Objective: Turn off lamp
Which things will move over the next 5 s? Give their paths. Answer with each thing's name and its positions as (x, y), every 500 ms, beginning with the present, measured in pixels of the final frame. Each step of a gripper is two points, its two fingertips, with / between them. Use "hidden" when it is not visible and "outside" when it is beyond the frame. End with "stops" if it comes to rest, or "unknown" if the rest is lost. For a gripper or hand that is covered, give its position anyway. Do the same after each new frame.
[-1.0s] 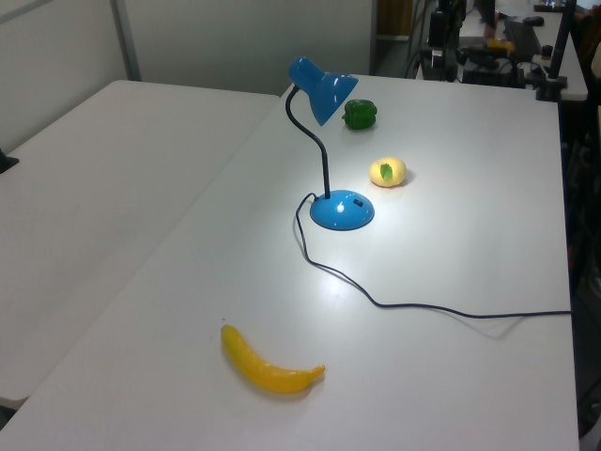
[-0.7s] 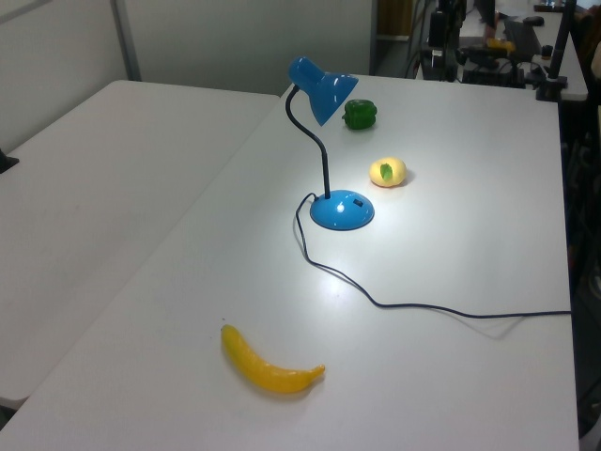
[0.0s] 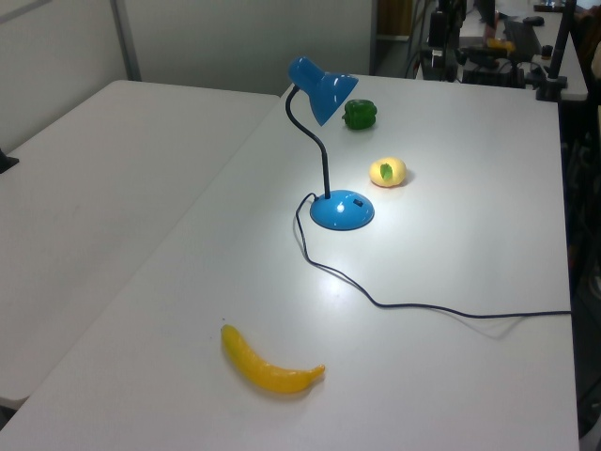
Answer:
gripper: (452, 49)/(439, 67) (449, 57)/(441, 69) (444, 66)/(444, 67) (430, 81)/(430, 81) (410, 123)/(410, 124) (393, 156)/(393, 156) (376, 177)/(376, 177) (367, 185)/(367, 185) (368, 188)/(368, 188) (369, 191)/(369, 191) (365, 194)/(365, 194)

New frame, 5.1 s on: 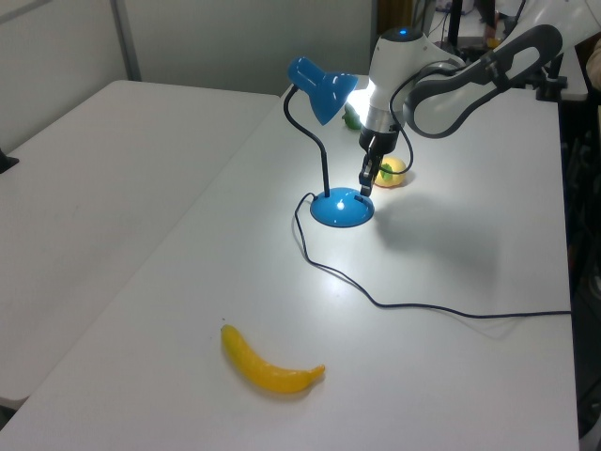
gripper: (365, 195)/(365, 195) (362, 195)/(361, 195) (362, 197)/(362, 197) (362, 198)/(362, 198) (363, 199)/(362, 199) (375, 205)/(375, 205) (400, 199)/(399, 200) (426, 168)/(426, 168) (420, 119)/(420, 119) (417, 88)/(417, 88) (427, 80)/(423, 86)

